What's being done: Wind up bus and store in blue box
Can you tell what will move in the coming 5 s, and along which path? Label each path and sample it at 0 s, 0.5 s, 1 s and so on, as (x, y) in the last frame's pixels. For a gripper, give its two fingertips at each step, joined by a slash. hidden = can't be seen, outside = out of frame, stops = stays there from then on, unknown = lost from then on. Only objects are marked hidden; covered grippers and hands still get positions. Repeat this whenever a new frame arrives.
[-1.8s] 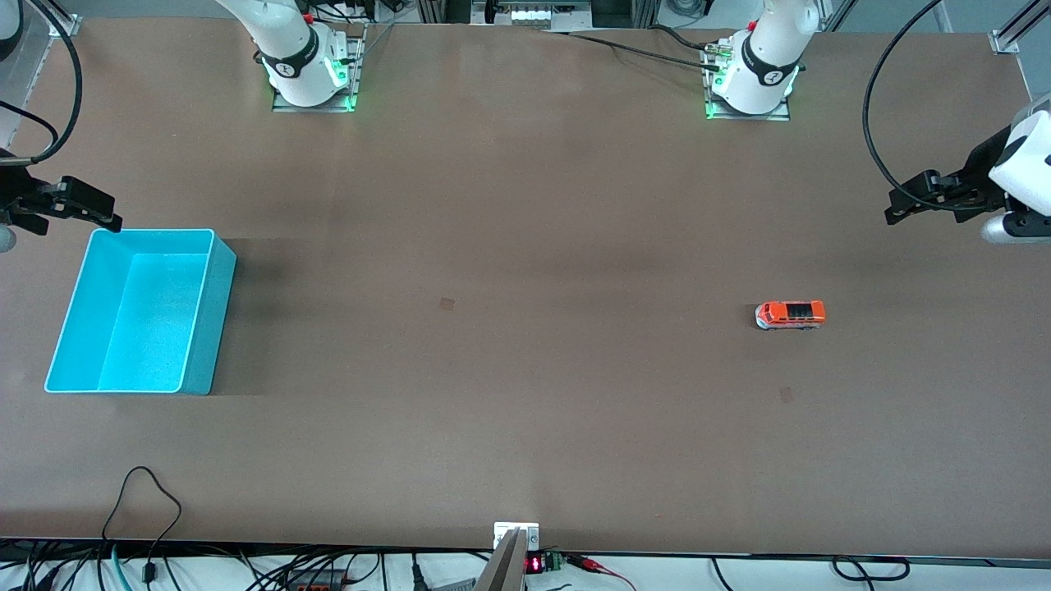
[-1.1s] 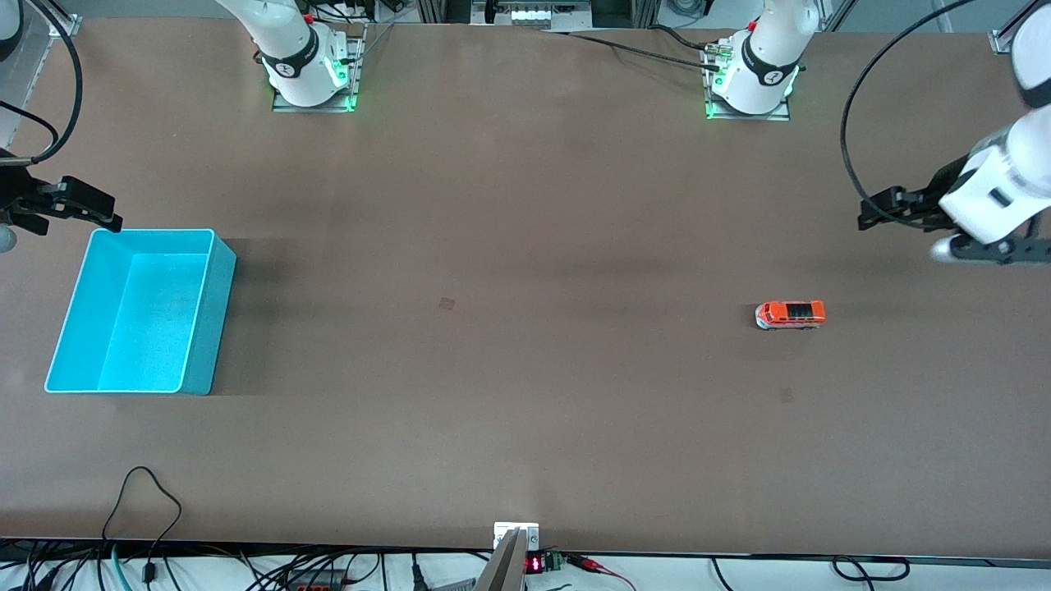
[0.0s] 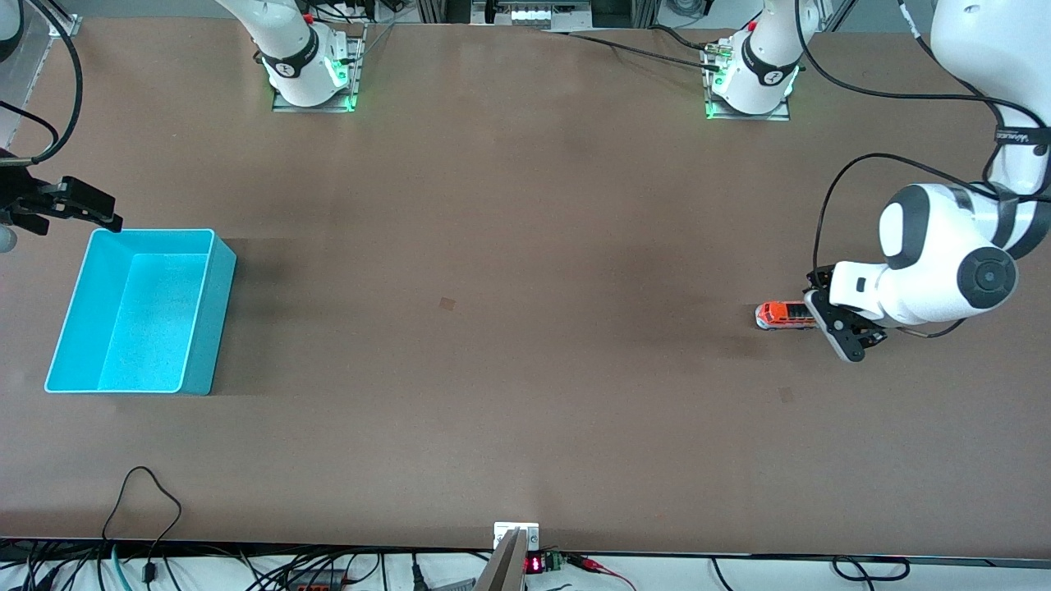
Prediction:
orange toy bus: (790, 315) (790, 315) (790, 315) (790, 315) (790, 316) (790, 317) (788, 318) (789, 317) (800, 315) (827, 315) (855, 313)
robot's left gripper: (809, 290)/(835, 330) (795, 292)/(812, 333) (794, 286)/(807, 327) (792, 293)/(804, 333) (791, 296)/(801, 333) (790, 303)/(797, 330) (789, 305)/(795, 328) (788, 305)/(794, 327) (799, 304)/(803, 327) (829, 303)/(833, 326) (856, 301)/(862, 324)
robot's right gripper: (49, 229)/(116, 226) (50, 229)/(116, 226) (52, 230)/(118, 228) (65, 238)/(129, 236) (76, 240)/(138, 237) (86, 242)/(147, 240) stops

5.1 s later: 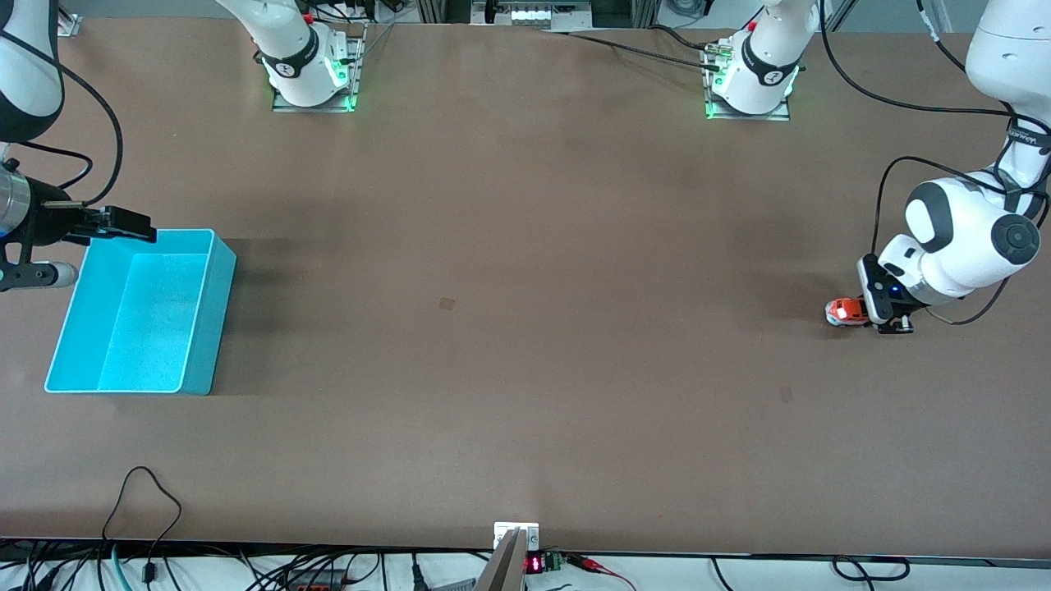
orange toy bus: (859, 312) (869, 309) (845, 309) (741, 312) (610, 317) (433, 324) (273, 332) (263, 333) stops
robot's left gripper: (861, 300)/(867, 323) (873, 297)/(879, 321) (880, 282)/(883, 326) (842, 285)/(837, 330) (815, 306)/(813, 351) (794, 321)/(821, 365) (816, 337)/(867, 362) (856, 333)/(914, 339) (898, 302)/(959, 295) (891, 272)/(951, 267) (899, 266)/(961, 260)
robot's right gripper: (91, 239)/(151, 236) (91, 238)/(151, 236) (91, 238)/(151, 236) (91, 238)/(151, 235) (92, 237)/(152, 234) (92, 236)/(152, 234) (92, 235)/(152, 233) (93, 235)/(152, 233) (134, 233)/(191, 225) (168, 265)/(221, 250) (203, 317)/(239, 280)

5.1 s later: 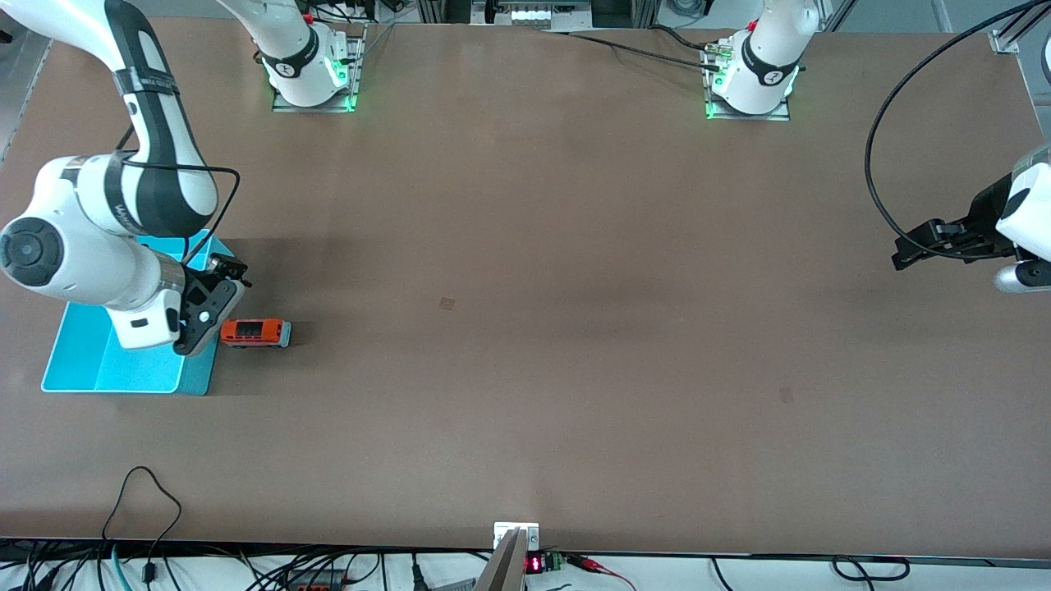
orange toy bus: (256, 333) (256, 333) (256, 333) (256, 333) (256, 333) (256, 333) (257, 335) (269, 337) (219, 323) (147, 297) (136, 276)
robot's right gripper: (211, 325)/(243, 285) (234, 347)/(246, 301) (236, 351)/(242, 306) (249, 352)/(254, 310) (250, 354)/(256, 312) (252, 353)/(257, 314) (249, 346)/(254, 323) (257, 346)/(271, 324) (202, 328)/(225, 310) (122, 298)/(148, 287) (119, 283)/(144, 276)

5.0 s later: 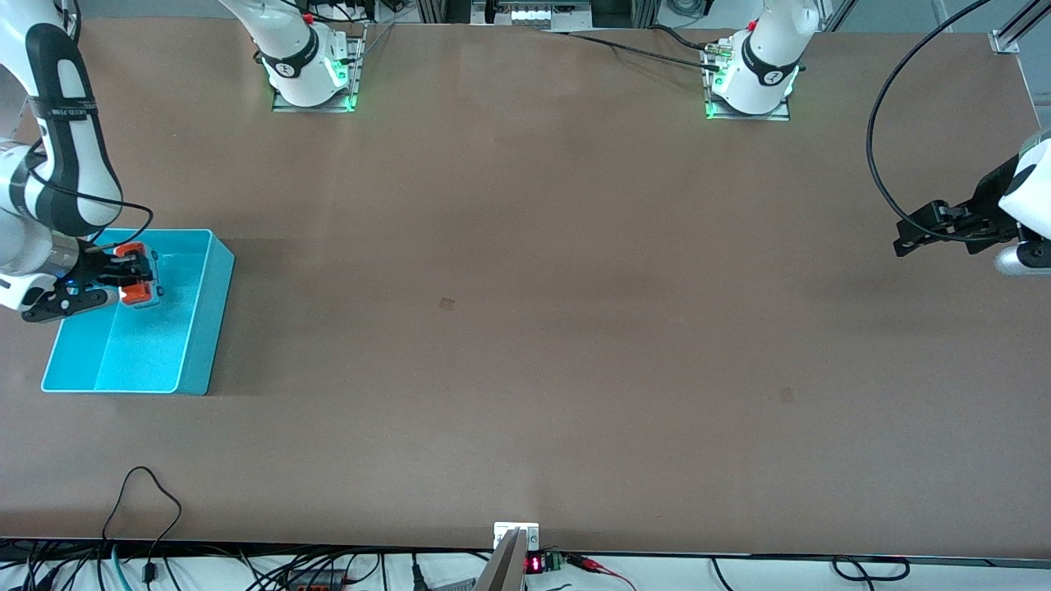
orange toy bus: (135, 274) (153, 267) (160, 266) stops
robot's right gripper: (122, 282)/(147, 276) (140, 274)/(164, 269) (148, 272)/(171, 270) (151, 273)/(175, 270) (147, 273)/(177, 271) (108, 288)/(155, 284) (53, 287)/(109, 279) (48, 252)/(113, 233) (66, 226)/(129, 210) stops

